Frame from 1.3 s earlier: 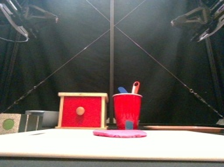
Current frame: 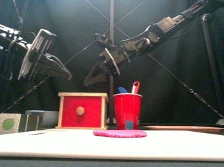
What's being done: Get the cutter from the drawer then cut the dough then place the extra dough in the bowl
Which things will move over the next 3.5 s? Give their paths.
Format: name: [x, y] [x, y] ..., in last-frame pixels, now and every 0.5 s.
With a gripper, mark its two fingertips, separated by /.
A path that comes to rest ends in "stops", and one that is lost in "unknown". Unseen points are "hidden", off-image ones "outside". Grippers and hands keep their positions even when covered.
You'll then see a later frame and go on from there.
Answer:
left gripper: [69, 79]/[71, 76] [70, 93]/[72, 90] [70, 102]/[78, 95] [72, 113]/[83, 103] [75, 118]/[86, 109] [78, 118]/[87, 110] stops
right gripper: [86, 85]/[84, 83] [82, 92]/[80, 90] [81, 94]/[79, 93] stops

